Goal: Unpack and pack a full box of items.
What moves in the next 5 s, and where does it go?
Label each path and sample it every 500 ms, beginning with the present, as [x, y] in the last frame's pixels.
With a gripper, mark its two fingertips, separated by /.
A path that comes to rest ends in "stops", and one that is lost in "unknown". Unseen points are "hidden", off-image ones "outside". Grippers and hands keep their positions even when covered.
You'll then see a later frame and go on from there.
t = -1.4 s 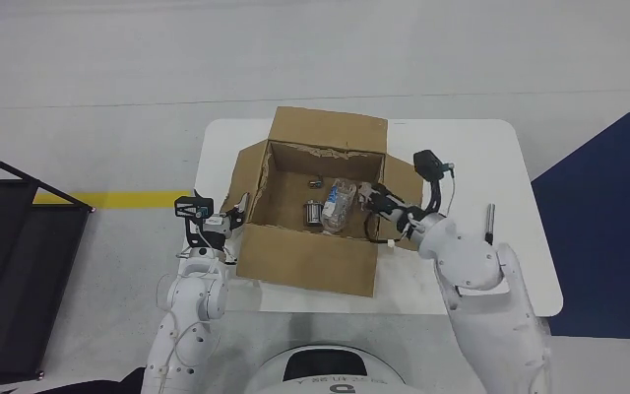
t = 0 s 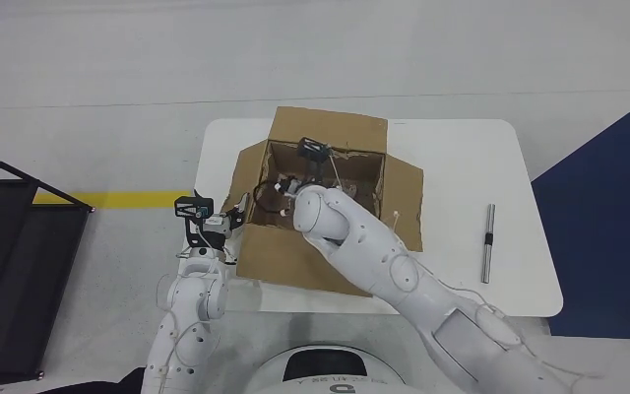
metal rod with black band: [488, 243] [488, 243] [488, 243] [488, 243] [488, 243] [488, 243] [488, 240] [483, 232] [463, 226] [436, 218] [387, 202]
robot's right gripper: [276, 174]/[311, 185] [322, 181]/[361, 196] [413, 191]/[434, 215] [427, 207]/[468, 229] [474, 225]/[525, 246] [483, 229]/[503, 237] [491, 234]/[493, 235] [486, 216]/[487, 217] [463, 211]/[463, 212] [446, 207]/[445, 208] [409, 190]/[409, 191]

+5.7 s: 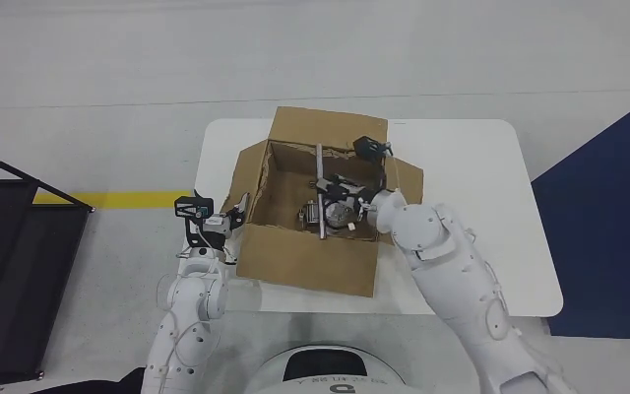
robot's left gripper: [194, 193]/[251, 197] [194, 193]/[251, 197] [194, 193]/[251, 197] [194, 193]/[251, 197] [194, 193]/[251, 197] [194, 193]/[251, 197] [194, 193]/[251, 197] [194, 193]/[251, 197] [155, 203]/[213, 192] [163, 222]/[216, 210] [155, 202]/[216, 192]
robot's right gripper: [318, 180]/[320, 181] [318, 184]/[320, 184] [311, 171]/[348, 180] [425, 146]/[430, 179] [423, 159]/[411, 196] [427, 153]/[407, 179] [396, 160]/[381, 194] [324, 186]/[335, 217] [317, 192]/[330, 220] stops

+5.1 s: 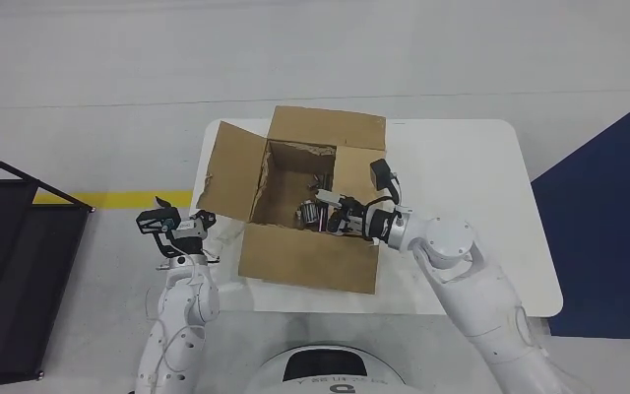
clear tape strip: [229, 231] [229, 231] [229, 231] [231, 230] [235, 224] [238, 219] hidden hidden hidden [239, 217] [239, 217]
robot's left gripper: [156, 200]/[217, 191] [156, 200]/[217, 191] [156, 200]/[217, 191] [178, 188]/[243, 186] [206, 190]/[268, 195] [193, 183]/[258, 187] [205, 167]/[268, 179] [224, 169]/[280, 190] [216, 166]/[280, 183] [176, 186]/[245, 199] [171, 188]/[241, 200]
robot's right gripper: [317, 192]/[330, 220] [317, 192]/[330, 220] [317, 192]/[330, 220] [317, 192]/[330, 220] [317, 192]/[330, 220] [317, 192]/[330, 220] [333, 184]/[337, 211] [361, 187]/[356, 212] [361, 187]/[356, 212] [418, 132]/[403, 173] [464, 106]/[435, 150]

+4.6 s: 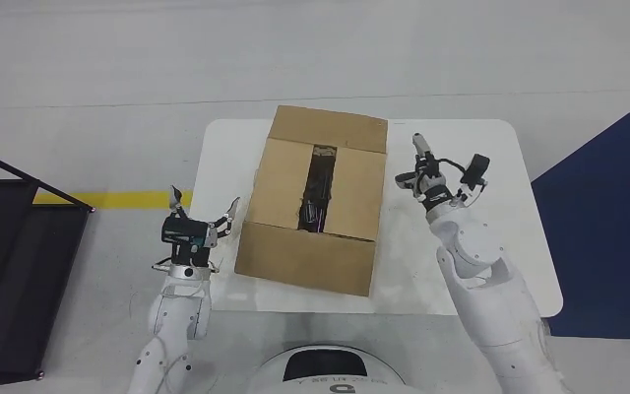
robot's left gripper: [171, 188]/[241, 200] [171, 188]/[241, 200] [171, 188]/[241, 200] [171, 188]/[241, 200] [152, 193]/[220, 202] [197, 208]/[248, 238] [183, 186]/[245, 214] [206, 172]/[267, 197] [219, 172]/[278, 193] [151, 188]/[217, 194] [201, 193]/[254, 212]
robot's right gripper: [417, 133]/[403, 173] [454, 98]/[428, 142] [408, 83]/[384, 129] [382, 107]/[364, 155] [361, 121]/[358, 166] [356, 118]/[354, 164] [360, 123]/[362, 169] [410, 115]/[381, 158] [385, 140]/[371, 179] [365, 139]/[364, 180] [365, 139]/[364, 180]

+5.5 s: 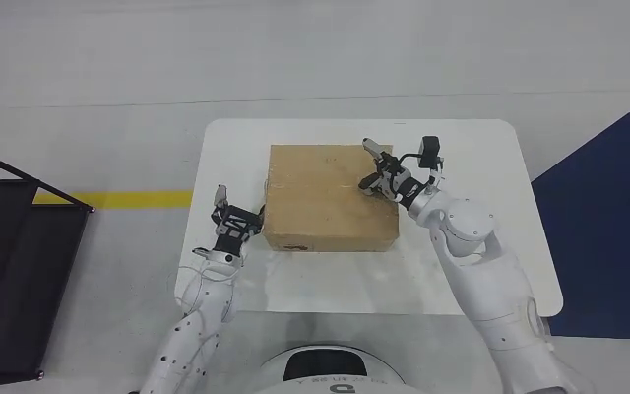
clear tape strip: [258, 202] [257, 190] [258, 181] [292, 177] [310, 181] [315, 182] [318, 182] [320, 182] stops
robot's left gripper: [218, 187]/[270, 208] [221, 178]/[276, 196] [202, 169]/[265, 181] [259, 147]/[319, 173] [285, 157]/[336, 186] [296, 161]/[343, 191] [310, 157]/[354, 190] [314, 155]/[356, 191] [341, 150]/[379, 190] [269, 133]/[335, 163] [168, 166]/[241, 173]
robot's right gripper: [365, 139]/[364, 180] [365, 139]/[364, 180] [365, 139]/[364, 180] [365, 139]/[364, 180] [365, 139]/[364, 180] [408, 127]/[385, 165] [368, 140]/[360, 180] [347, 135]/[350, 178] [451, 145]/[409, 177] [438, 134]/[401, 167] [393, 127]/[379, 166]

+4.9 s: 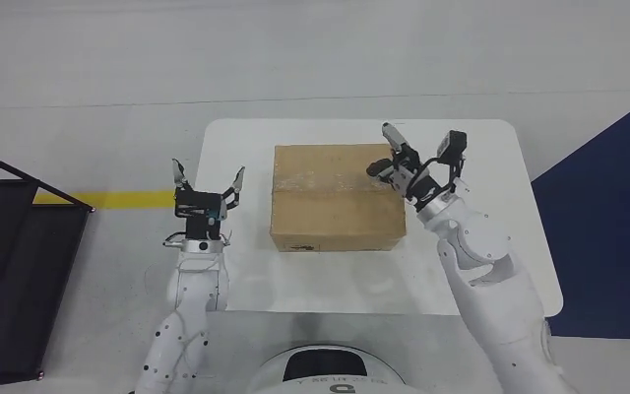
robot's left gripper: [172, 162]/[246, 170] [174, 164]/[245, 173] [163, 163]/[232, 170] [211, 156]/[269, 177] [238, 157]/[288, 182] [239, 160]/[289, 186] stops
robot's right gripper: [386, 125]/[373, 164] [387, 139]/[386, 181] [368, 141]/[377, 185] [372, 141]/[378, 185] [397, 130]/[385, 172] [379, 130]/[369, 170] [309, 148]/[314, 154] [298, 173]/[298, 173] [327, 179]/[328, 179] [369, 178]/[369, 179] [422, 182]/[423, 183]

